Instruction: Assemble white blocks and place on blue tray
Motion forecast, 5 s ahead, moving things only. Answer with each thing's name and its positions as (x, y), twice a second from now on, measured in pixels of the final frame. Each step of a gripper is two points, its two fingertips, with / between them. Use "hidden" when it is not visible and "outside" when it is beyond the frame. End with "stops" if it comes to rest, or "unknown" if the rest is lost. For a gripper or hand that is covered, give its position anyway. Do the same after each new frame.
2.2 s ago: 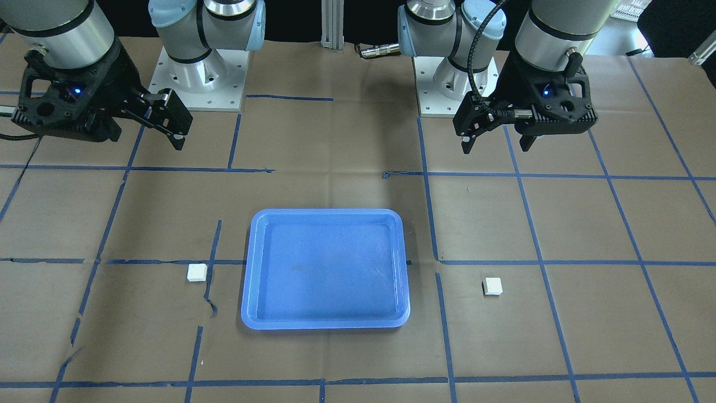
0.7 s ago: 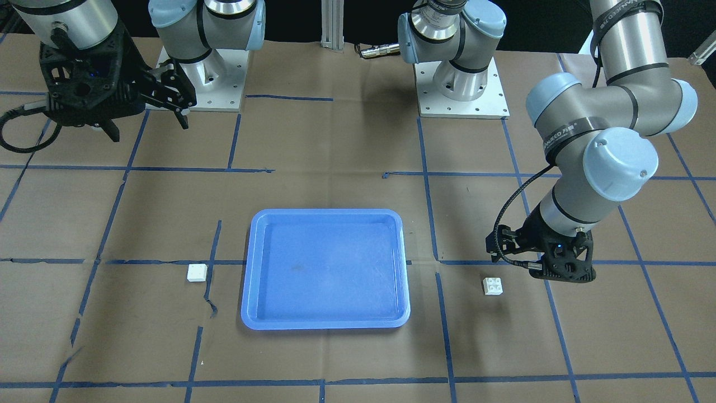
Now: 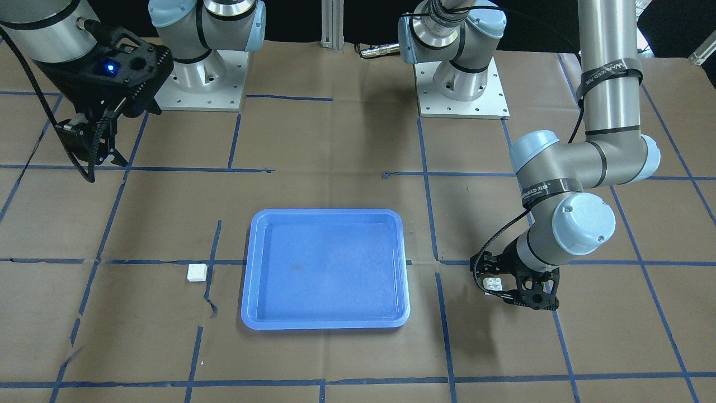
white block: (492, 287) (493, 289) (481, 287) (439, 275) (396, 263) (361, 256) (344, 255) (340, 257) stops
robot's left gripper: (517, 280)/(477, 274) (509, 283)/(475, 279) (502, 287)/(487, 285) (500, 285)/(484, 279) (422, 274)/(411, 261) (361, 259)/(358, 245) (344, 263)/(343, 249) (342, 265)/(341, 251) (342, 266)/(340, 251) (343, 270)/(340, 239) (360, 238)/(355, 201)
robot's right gripper: (154, 116)/(122, 162) (107, 131)/(93, 183) (142, 176)/(133, 226) (167, 224)/(155, 268) (180, 240)/(170, 282) (189, 249)/(179, 289) (193, 251)/(185, 290) (196, 252)/(188, 290) (195, 266)/(190, 287) stops

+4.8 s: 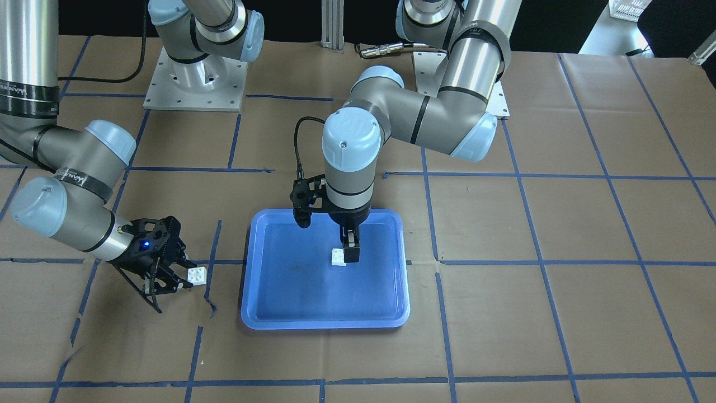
white block: (197, 275) (195, 277) (193, 279) (201, 278) (240, 272) (279, 265) (312, 259) (315, 256) stops
robot's left gripper: (349, 257)/(346, 221) (377, 202)/(369, 162) (405, 144)/(386, 108) (443, 127)/(394, 104) (454, 109)/(396, 109) (472, 114)/(415, 117) (530, 121)/(471, 123) (533, 122)/(475, 122) (518, 121)/(461, 116) (527, 124)/(472, 120) (530, 125)/(474, 119)
robot's right gripper: (195, 268)/(191, 286) (196, 270)/(193, 285) (191, 274)/(188, 289) (200, 271)/(194, 287) (252, 261)/(248, 277) (291, 249)/(289, 264) (310, 255)/(308, 269) (315, 254)/(313, 268) stops

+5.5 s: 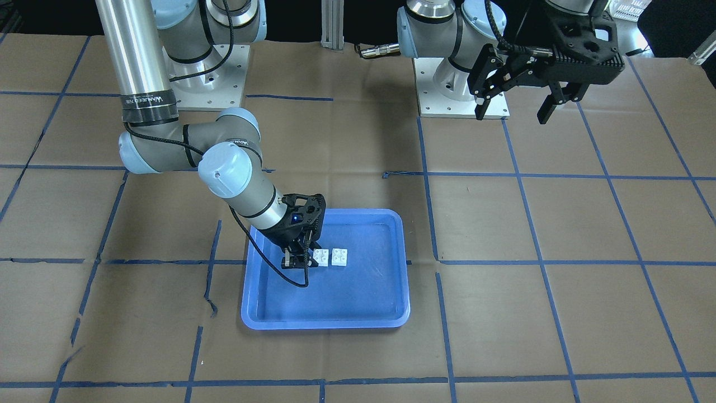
robot's right gripper: (319, 251)/(316, 265) (321, 250)/(319, 264) (323, 249)/(320, 263) (323, 250)/(321, 263) (323, 250)/(321, 264) (323, 250)/(321, 264) (323, 240)/(316, 275) (316, 244)/(305, 281) (277, 236)/(258, 275) (233, 216)/(199, 254) (210, 184)/(160, 211)

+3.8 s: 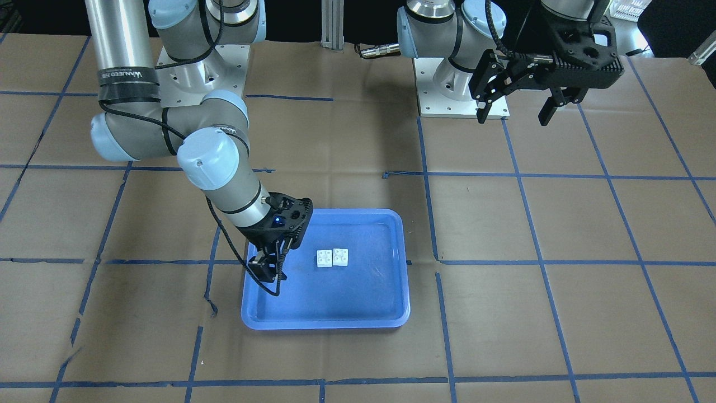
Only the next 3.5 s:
robot's right gripper: (300, 239)/(286, 277) (248, 228)/(222, 267) (222, 199)/(180, 233) (192, 163)/(135, 182) (153, 138)/(90, 138) (161, 126)/(101, 114) (185, 139)/(127, 128) (186, 141)/(128, 130)

